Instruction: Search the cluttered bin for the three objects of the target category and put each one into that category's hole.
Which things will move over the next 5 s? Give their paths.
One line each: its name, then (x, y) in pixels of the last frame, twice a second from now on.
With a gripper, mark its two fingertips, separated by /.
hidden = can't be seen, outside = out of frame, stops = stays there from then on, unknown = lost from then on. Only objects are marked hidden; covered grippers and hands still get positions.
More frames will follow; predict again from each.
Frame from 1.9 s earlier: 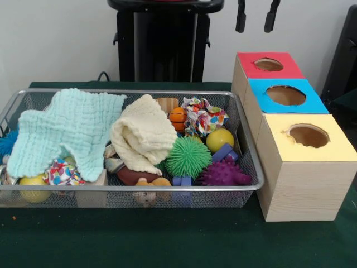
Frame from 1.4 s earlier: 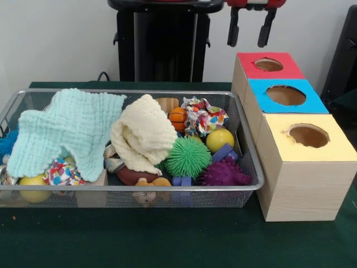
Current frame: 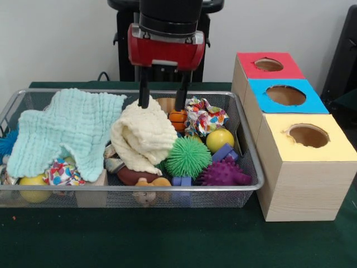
gripper: (171, 110)/(145, 109) (189, 130)/(161, 130) (182, 143)/(153, 142) (150, 149)/(121, 148) (149, 167)/(121, 166) (173, 167)/(147, 168) (197, 172)/(172, 173) (198, 183)/(173, 184) (183, 183)/(158, 184) (168, 181)/(143, 181) (153, 180)/(130, 179)

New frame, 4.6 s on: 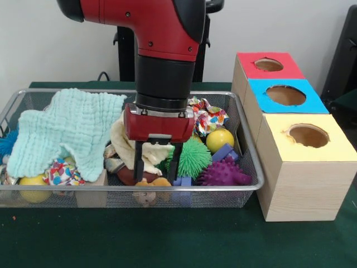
brown plush monkey: (152, 191) (152, 191) (152, 191) (154, 191) (153, 191) (152, 192) (153, 192) (155, 193) (176, 180) (200, 152) (198, 120)
gripper: (163, 180)/(139, 180) (152, 180)/(128, 179) (148, 181)/(126, 181) (154, 179)/(133, 179) (153, 186)/(131, 186) (150, 193)/(128, 193) (156, 200)/(134, 200) (150, 202)/(145, 202) (164, 192)/(160, 192) (207, 159)/(203, 159) (197, 122)/(192, 121)

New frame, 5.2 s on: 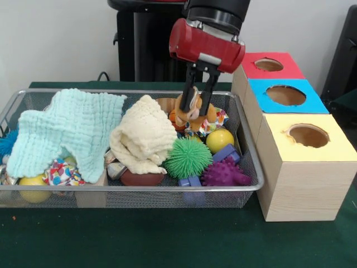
brown plush monkey: (195, 111) (201, 96) (216, 90) (238, 77) (246, 62) (253, 56) (258, 58) (259, 58) (265, 59) (270, 59) (271, 59)
gripper: (193, 110)/(188, 109) (199, 94)/(194, 93) (214, 91)/(209, 90) (235, 79)/(231, 78) (243, 63)/(239, 63) (249, 59)/(246, 58) (253, 60)/(249, 59) (252, 62)/(249, 61) (261, 62)/(257, 61) (268, 62)/(265, 61) (274, 64)/(257, 60)

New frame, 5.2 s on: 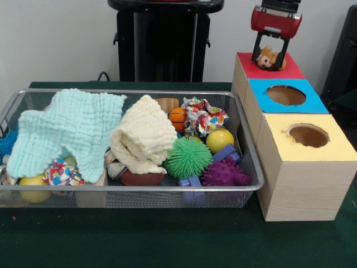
brown plush monkey: (271, 59) (271, 54) (272, 49) (270, 53) (268, 59) (267, 64) hidden hidden hidden hidden hidden
gripper: (274, 65)/(257, 61) (275, 55)/(258, 51) (277, 45)/(260, 40) (272, 51)/(255, 46) (267, 63)/(250, 58) (277, 66)/(259, 61) (284, 72)/(264, 68) (274, 81)/(253, 76) (231, 100)/(210, 93) (195, 119)/(174, 112) (174, 134)/(153, 127)

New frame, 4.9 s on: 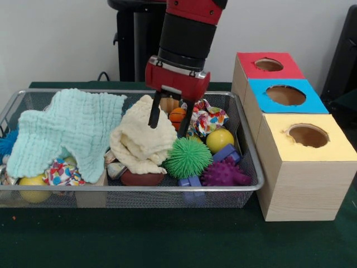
cream cloth: (143, 136) (142, 136) (135, 137) (130, 139) (125, 148) (123, 152) (127, 147) (139, 133) (165, 121) (201, 112) (221, 109)
brown toy football: (142, 178) (142, 178) (142, 178) (142, 179) (145, 184) (148, 186) stops
crushed metal can: (114, 165) (114, 165) (114, 165) (114, 166) (108, 176) (106, 183) (106, 186) stops
plain wooden block: (91, 189) (91, 189) (91, 189) (91, 189) (74, 189) stops
crumpled polka-dot paper: (64, 175) (64, 175) (64, 175) (64, 175) (52, 172) stops
gripper: (174, 134)/(153, 127) (168, 139)/(148, 132) (148, 140)/(129, 132) (139, 143)/(120, 135) (130, 173)/(115, 167) (122, 174)/(121, 173) (131, 150)/(131, 150) (148, 115)/(148, 115) (180, 105)/(179, 105) (215, 95)/(214, 95) (233, 92)/(233, 92)

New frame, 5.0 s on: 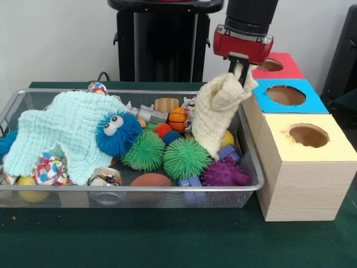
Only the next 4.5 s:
blue spiky ball with eyes: (118, 134) (118, 134) (118, 134) (118, 134) (118, 134) (118, 134) (118, 134) (116, 135) (113, 137) (113, 139)
gripper: (231, 92)/(230, 91) (237, 96)/(218, 91) (231, 92)/(212, 86) (229, 64)/(210, 58) (180, 69)/(161, 61) (117, 87)/(101, 79) (114, 104)/(97, 96) (116, 120)/(99, 113) (107, 122)/(90, 115) (100, 121)/(82, 114)

